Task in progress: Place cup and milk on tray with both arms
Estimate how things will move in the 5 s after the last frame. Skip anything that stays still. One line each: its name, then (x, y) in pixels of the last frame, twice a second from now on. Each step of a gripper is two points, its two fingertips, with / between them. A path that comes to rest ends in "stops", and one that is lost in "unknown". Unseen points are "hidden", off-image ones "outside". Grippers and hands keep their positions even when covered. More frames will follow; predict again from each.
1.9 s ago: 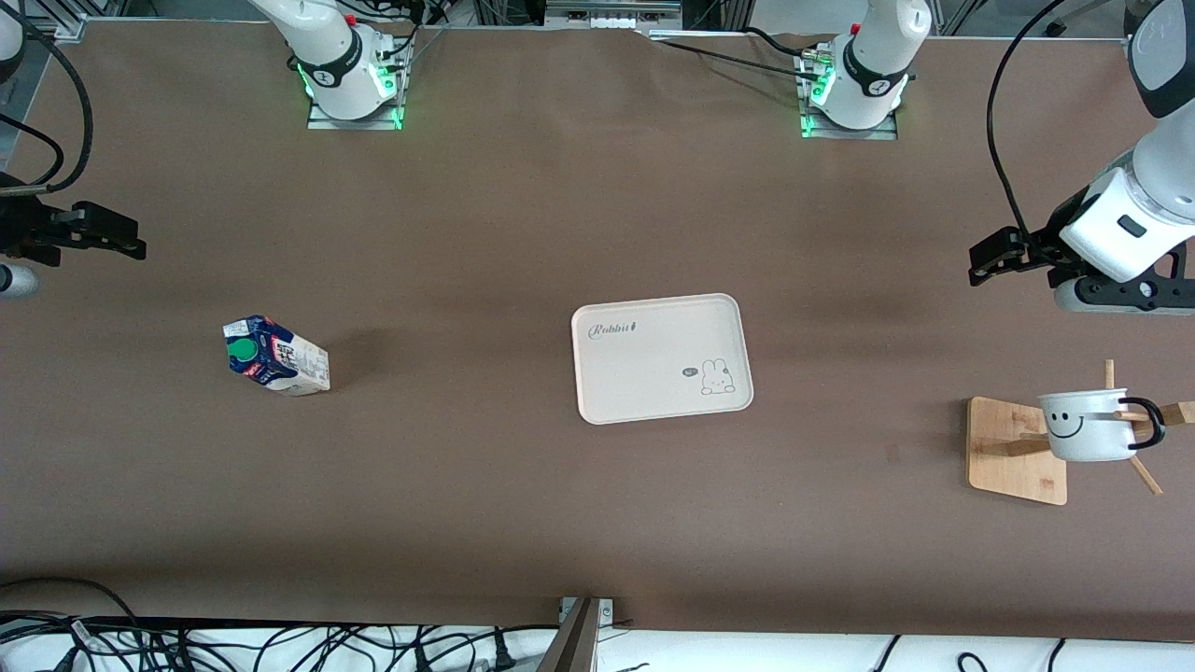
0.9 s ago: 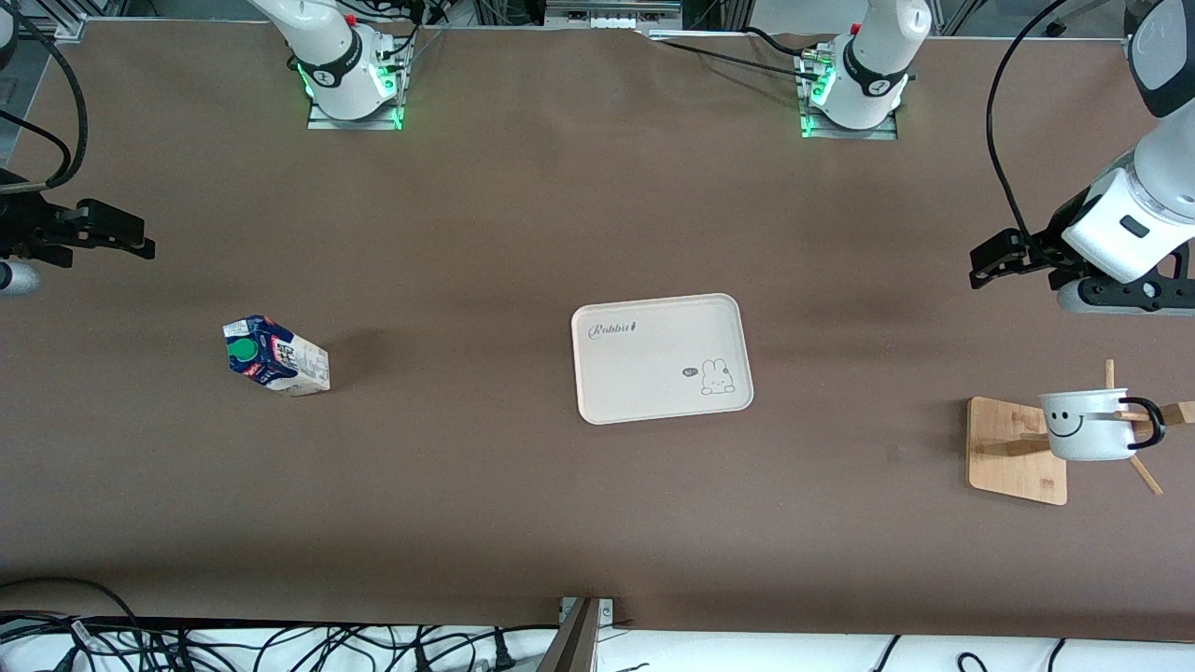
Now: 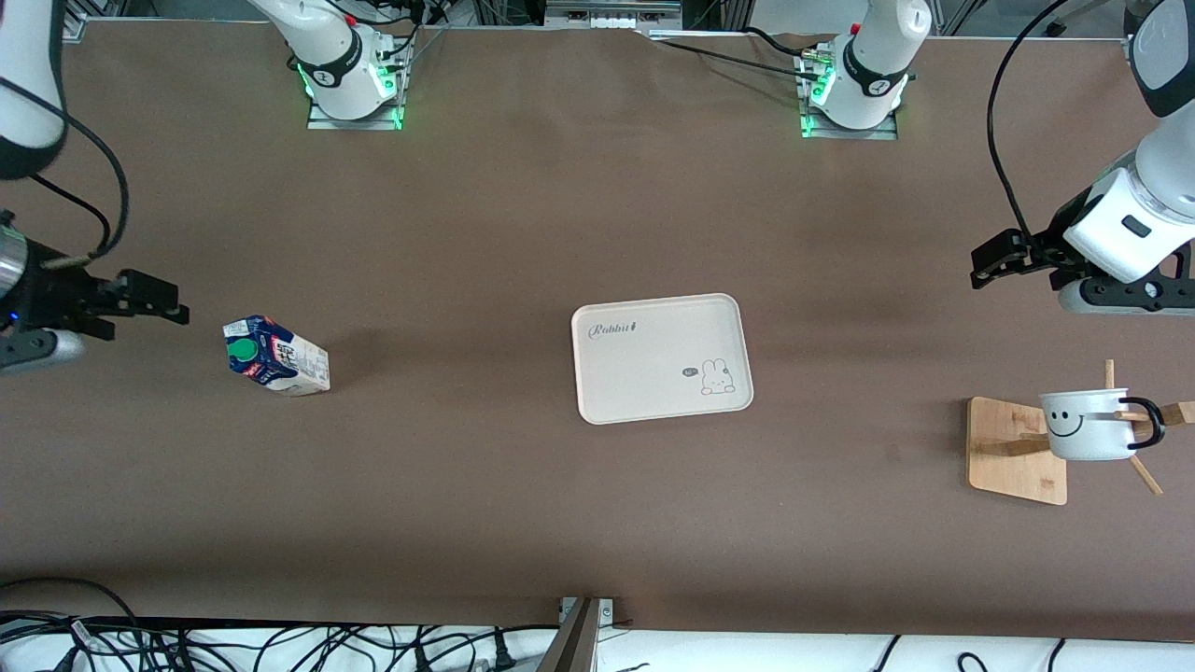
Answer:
robot's right gripper: (113, 331)/(182, 317) (167, 372)/(228, 359) (190, 383)/(247, 371) (211, 384)/(265, 372) (222, 375)/(275, 363) (227, 368)/(278, 355) (222, 358)/(272, 344) (237, 351)/(287, 339) (238, 352)/(288, 340) (234, 352)/(284, 341) (249, 350)/(276, 344)

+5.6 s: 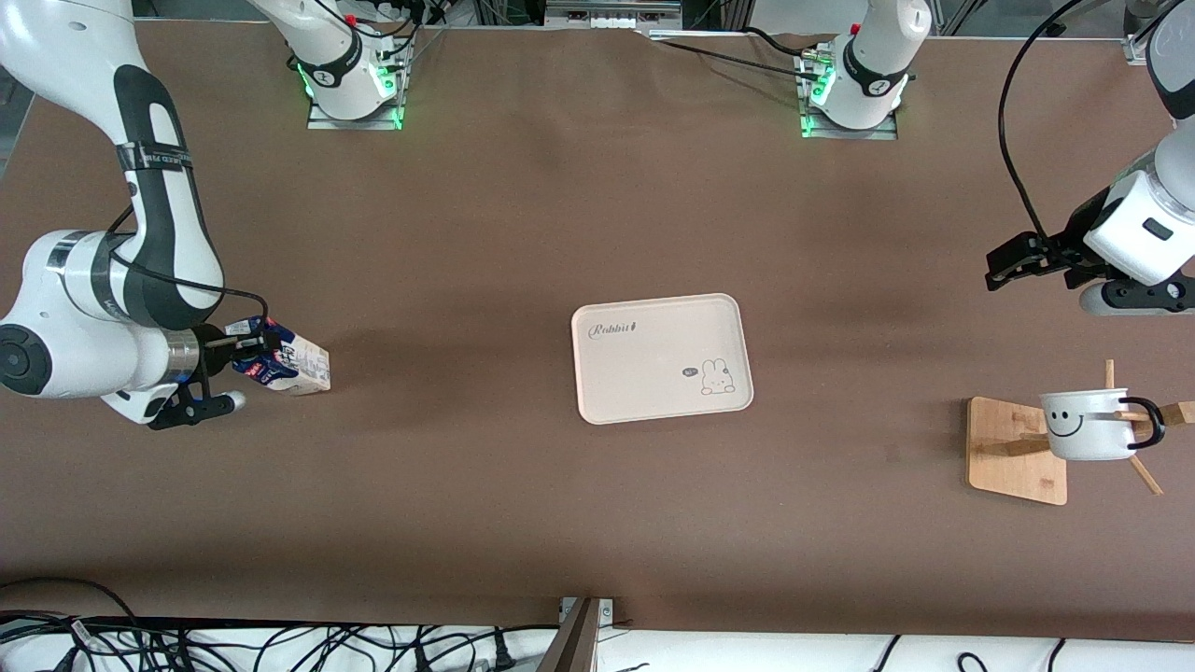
blue and white milk carton: (278, 357) (285, 348) (309, 337) (413, 296) (504, 307) (573, 312) (604, 328) (602, 341) stops
robot's left gripper: (991, 283)/(1064, 282) (1007, 284)/(1080, 282) (1021, 283)/(1094, 279) (1028, 283)/(1101, 278) (1025, 283)/(1099, 278) (1029, 283)/(1104, 278) (1035, 283)/(1111, 278) (1034, 283)/(1110, 278) (1027, 286)/(1101, 282) (1020, 279)/(1093, 275) (1016, 281)/(1089, 276)
robot's right gripper: (254, 350)/(274, 345) (244, 353)/(264, 348) (276, 324)/(298, 322) (385, 282)/(408, 276) (477, 282)/(500, 275) (556, 290)/(579, 286) (583, 302)/(605, 300) (585, 319)/(607, 316) (590, 326)/(611, 324) (587, 329)/(622, 325) (575, 336)/(629, 330)

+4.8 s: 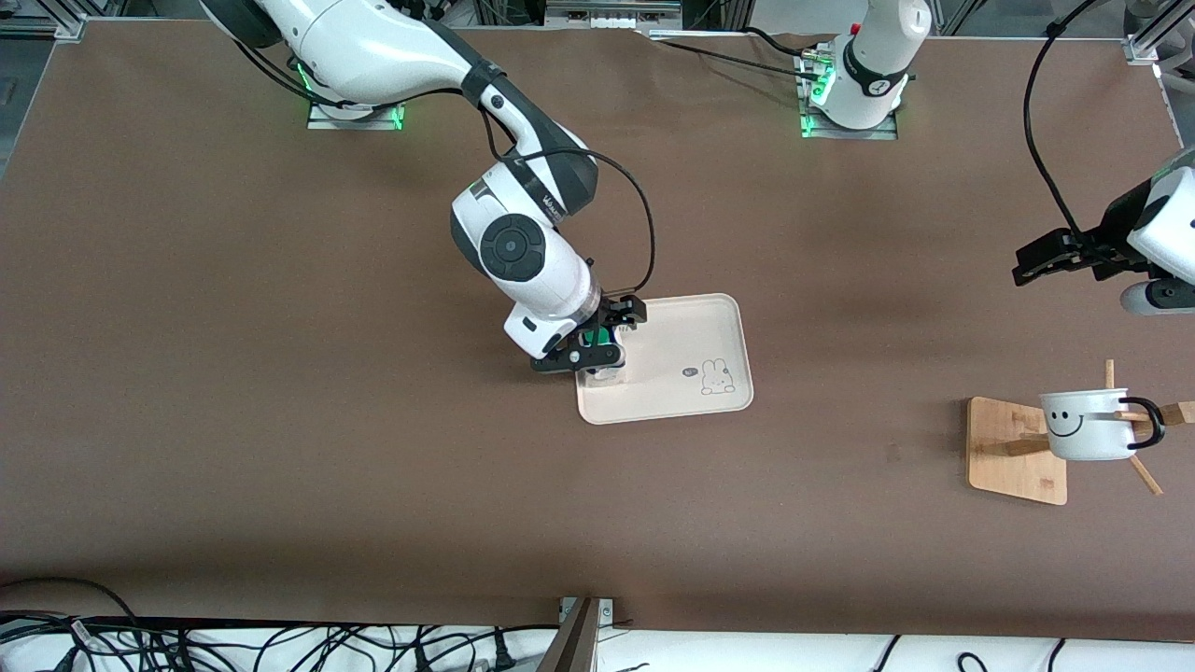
robot's left gripper: (1019, 278)/(1092, 274) (1013, 294)/(1084, 289) (1002, 344)/(1066, 337) (999, 368)/(1061, 362) (1008, 390)/(1071, 383) (1020, 411)/(1085, 404) (1022, 420)/(1089, 415) (1009, 415)/(1074, 410) (1018, 416)/(1078, 411) (1034, 419)/(1067, 416) (1050, 419)/(1056, 418)
robot's right gripper: (578, 331)/(630, 325) (559, 341)/(616, 335) (494, 281)/(561, 281) (284, 297)/(356, 307) (118, 311)/(197, 318) (41, 299)/(115, 304) (28, 303)/(104, 300) (32, 305)/(109, 300) (42, 305)/(128, 291) (40, 296)/(125, 283) (33, 269)/(117, 258)

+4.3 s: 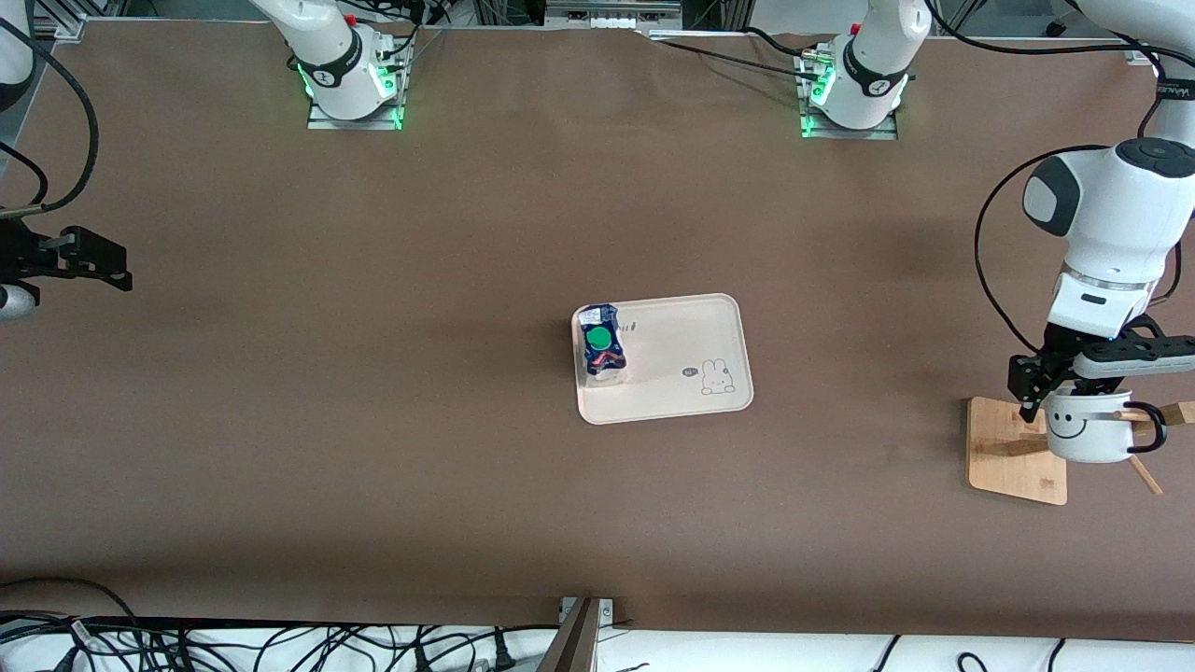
white smiley mug: (1094, 426) (1097, 429) (1082, 428) (979, 407) (877, 386) (792, 363) (728, 351) hidden hidden (721, 349) (721, 349)
robot's left gripper: (1028, 419)/(1070, 415) (1049, 419)/(1056, 418) (1042, 419)/(1048, 419) (956, 402)/(962, 403) (844, 360)/(850, 362) (771, 333)/(777, 335) (703, 328)/(708, 330) (692, 329)/(696, 331) (681, 326)/(704, 334) (684, 336)/(733, 348) (819, 332)/(878, 338)
robot's right gripper: (40, 297)/(125, 284) (33, 273)/(117, 262) (37, 265)/(120, 254) (45, 254)/(126, 250) (45, 253)/(127, 250) (46, 253)/(127, 250) (53, 254)/(133, 250) stops

